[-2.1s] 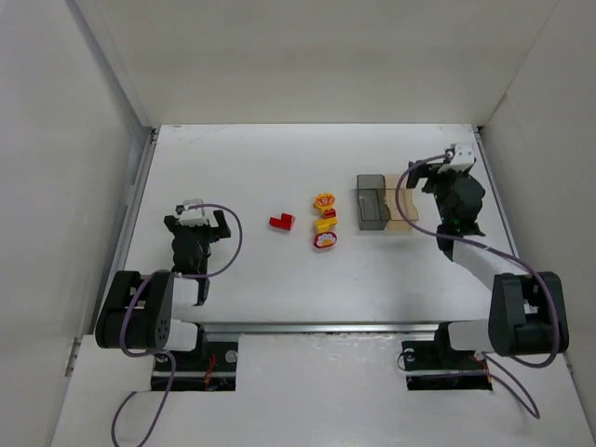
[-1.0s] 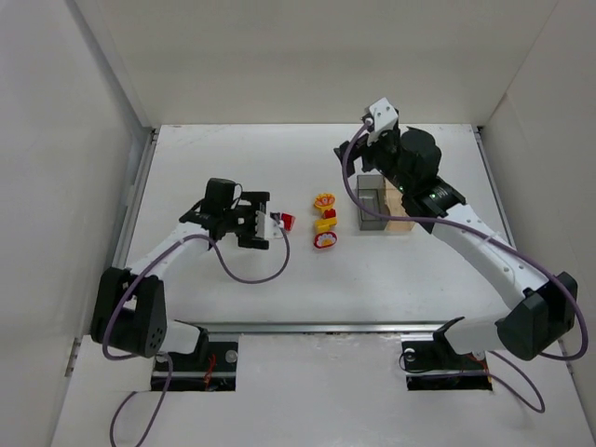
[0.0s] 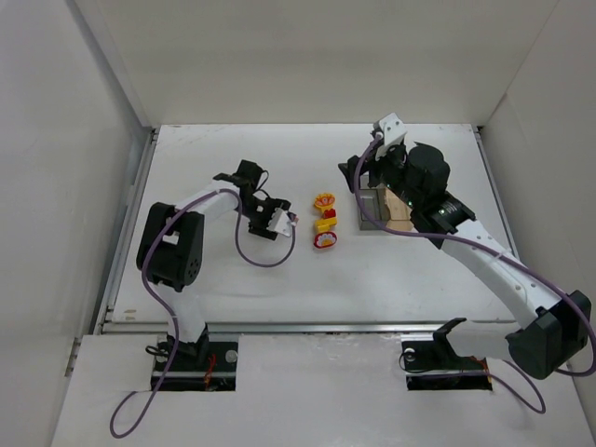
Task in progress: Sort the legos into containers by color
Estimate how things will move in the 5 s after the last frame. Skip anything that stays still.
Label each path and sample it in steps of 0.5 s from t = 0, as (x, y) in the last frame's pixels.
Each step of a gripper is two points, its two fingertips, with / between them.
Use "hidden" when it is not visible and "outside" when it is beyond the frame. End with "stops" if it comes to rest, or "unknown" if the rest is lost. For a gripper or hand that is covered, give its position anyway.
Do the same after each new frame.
long red brick: hidden hidden (290, 223) (303, 209) (305, 209) (306, 210) (306, 210) (305, 209) stops
small red brick: (288, 219) hidden hidden (308, 198) (307, 198) (308, 199) (309, 199) (323, 200) (349, 204) (374, 209) (374, 209)
robot's left gripper: (283, 218)/(275, 234) (286, 218)/(284, 223) (289, 218)/(288, 223) (296, 201)/(295, 206) (299, 205)/(298, 210) (300, 205)/(299, 210) (300, 205)/(299, 210) (303, 206)/(301, 211) (301, 207)/(300, 212) (302, 203)/(301, 208) (305, 201)/(305, 207)
robot's right gripper: (339, 163)/(369, 143) (339, 164)/(369, 143) (341, 172)/(370, 153) (323, 190)/(338, 172) (305, 200)/(315, 187) (303, 204)/(311, 194) (303, 199)/(306, 195) (317, 180)/(322, 179) (361, 184)/(368, 185) (356, 190)/(377, 192) (320, 209)/(332, 187)

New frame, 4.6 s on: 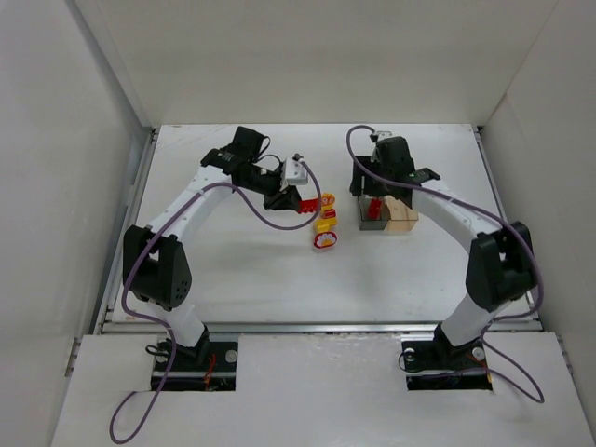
long red brick: (307, 206) (309, 206) (321, 199) (345, 183) hidden (364, 203) stops
rounded yellow printed brick: (324, 200) hidden hidden (324, 200) (324, 200) (324, 200) (324, 200) (324, 200) hidden (312, 187) (307, 189)
rounded red flower brick: (325, 240) (325, 240) (325, 240) (325, 240) (325, 240) (325, 240) (325, 240) (327, 242) (331, 239) (336, 229) (339, 229)
robot's left gripper: (302, 202)/(302, 207) (306, 202)/(305, 207) (306, 201)/(305, 206) (296, 174)/(302, 205) (273, 144)/(294, 171) (282, 135)/(304, 162) (257, 156)/(282, 174) (255, 152)/(282, 169) (257, 153)/(283, 170) (250, 161)/(263, 188) (277, 167)/(278, 199)
robot's right gripper: (351, 189)/(372, 188) (317, 213)/(327, 191) (308, 208)/(311, 201) (357, 179)/(364, 177) (364, 188)/(386, 192) (349, 182)/(376, 180) (308, 207)/(334, 199) (318, 217)/(337, 211) (322, 220)/(332, 217) (316, 200)/(323, 194) (313, 211)/(318, 204)

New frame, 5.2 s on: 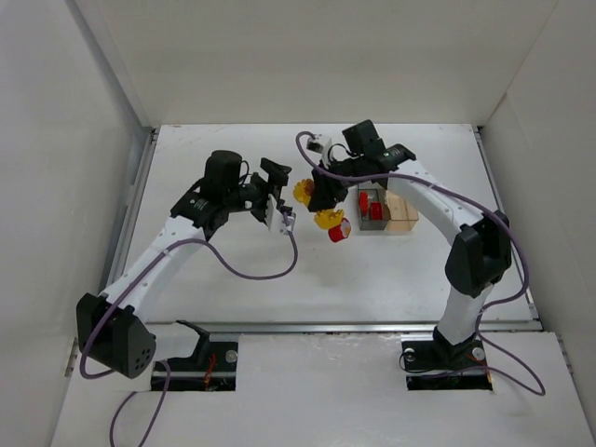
rounded yellow printed brick: (304, 191) (300, 203) (298, 206) hidden (292, 206) (273, 184) (279, 182) (289, 189) (302, 186) (306, 189) (368, 170)
long yellow brick: (327, 216) (321, 225) (319, 227) (316, 229) (315, 229) (325, 242) (320, 236) stops
small yellow brick: (328, 222) (322, 231) (320, 234) (317, 236) (315, 236) (325, 249) (318, 243) stops
rounded red flower brick: (339, 230) (333, 239) (332, 241) (328, 244) (326, 244) (336, 258) (325, 253) (318, 255) stops
robot's left gripper: (291, 170)/(285, 199) (298, 189)/(288, 205) (297, 194)/(286, 209) (296, 200)/(282, 219) (292, 204)/(286, 212) (273, 183)/(268, 191) (276, 158)/(277, 170) (286, 193)/(288, 202) (302, 186)/(303, 193) (307, 190)/(306, 199) (301, 175)/(310, 203)
robot's right gripper: (308, 209)/(313, 202) (302, 221)/(306, 215) (300, 223)/(305, 219) (296, 225)/(300, 221) (295, 226)/(298, 221) (309, 240)/(315, 237) (313, 222)/(323, 219) (310, 216)/(328, 207) (303, 206)/(312, 188) (304, 203)/(308, 193) (357, 180)/(368, 178)

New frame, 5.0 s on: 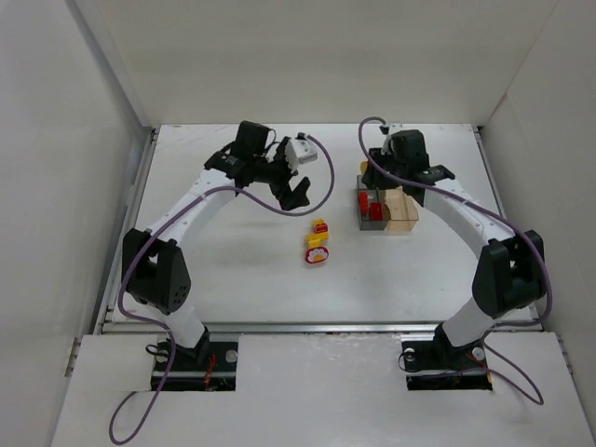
rounded yellow printed brick: (370, 170) (376, 197) (374, 195) (372, 194) (372, 194) (372, 194) (372, 194) (373, 187) (394, 186) (392, 200) (392, 199)
robot's left gripper: (299, 174)/(310, 203) (279, 156)/(303, 185) (288, 172)/(307, 203) (288, 173)/(307, 203) (288, 175)/(307, 205) (289, 176)/(308, 206) (290, 177)/(308, 207) (290, 177)/(308, 207) (290, 181)/(308, 211) (292, 183)/(308, 214) (311, 222)/(322, 252)
robot's right gripper: (362, 180)/(373, 179) (366, 193)/(392, 194) (363, 186)/(377, 185) (370, 186)/(382, 186) (365, 187)/(380, 185) (365, 190)/(379, 188) (367, 189)/(376, 188) (367, 176)/(377, 175) (394, 183)/(404, 183) (380, 189)/(406, 187) (352, 187)/(377, 183)

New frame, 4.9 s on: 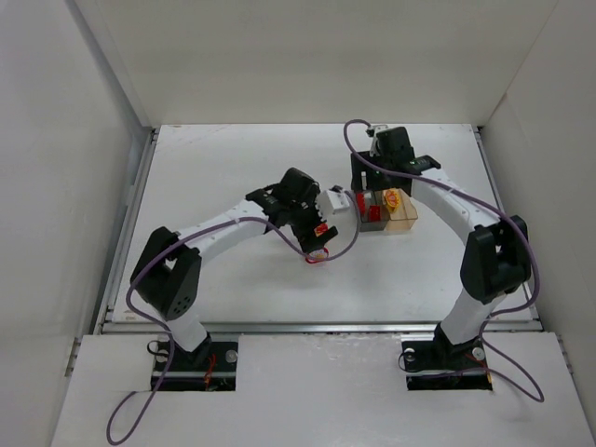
small yellow brick: (319, 223) hidden hidden hidden hidden hidden hidden (341, 168) hidden (342, 170) (350, 164)
small red brick: (320, 228) hidden hidden hidden hidden hidden hidden (333, 177) (334, 179) (335, 179) (342, 171)
rounded red flower brick: (317, 255) (316, 253) (310, 240) (309, 237) (310, 236) hidden hidden hidden hidden hidden hidden
robot's left gripper: (311, 217)/(322, 246) (306, 225)/(321, 253) (302, 223)/(314, 241) (299, 222)/(321, 244) (303, 224)/(319, 238) (300, 222)/(314, 235) (303, 183)/(313, 205) (312, 177)/(320, 200) (313, 180)/(322, 203) stops
robot's right gripper: (353, 186)/(378, 183) (350, 189)/(375, 185) (350, 193)/(374, 190) (349, 194)/(373, 190) (352, 195)/(375, 190) (356, 190)/(379, 187) (358, 168)/(377, 156) (336, 175)/(350, 164) (335, 169)/(346, 163) (336, 170)/(342, 167) (339, 165)/(345, 164)

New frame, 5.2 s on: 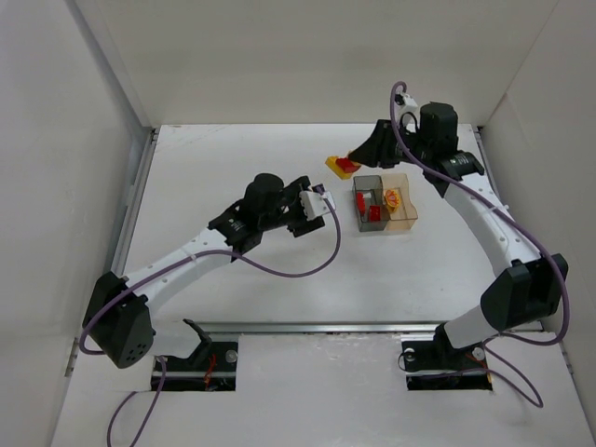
small red brick: (347, 165) (351, 166) (354, 167) (354, 167) (353, 168) (345, 176) (325, 191) (321, 194) (319, 195) (317, 200) (315, 208)
long yellow brick: (339, 168) (343, 169) (346, 170) (346, 170) (344, 171) (337, 180) (319, 196) (314, 199) (312, 200) (310, 205) (309, 213)
robot's left gripper: (312, 194)/(320, 216) (301, 220)/(307, 240) (287, 243)/(292, 262) (289, 238)/(294, 258) (292, 227)/(300, 251) (300, 168)/(306, 202) (318, 179)/(310, 203) (318, 198)/(312, 212) (316, 195)/(311, 207) (315, 194)/(311, 206) (313, 209)/(309, 223)
robot's right gripper: (349, 155)/(356, 155) (353, 155)/(361, 155) (356, 157)/(364, 157) (356, 157)/(364, 157) (357, 158)/(365, 158) (341, 170)/(350, 169) (322, 182)/(330, 181) (315, 186)/(323, 185) (313, 187)/(321, 186) (314, 184)/(322, 183) (345, 162)/(354, 162)

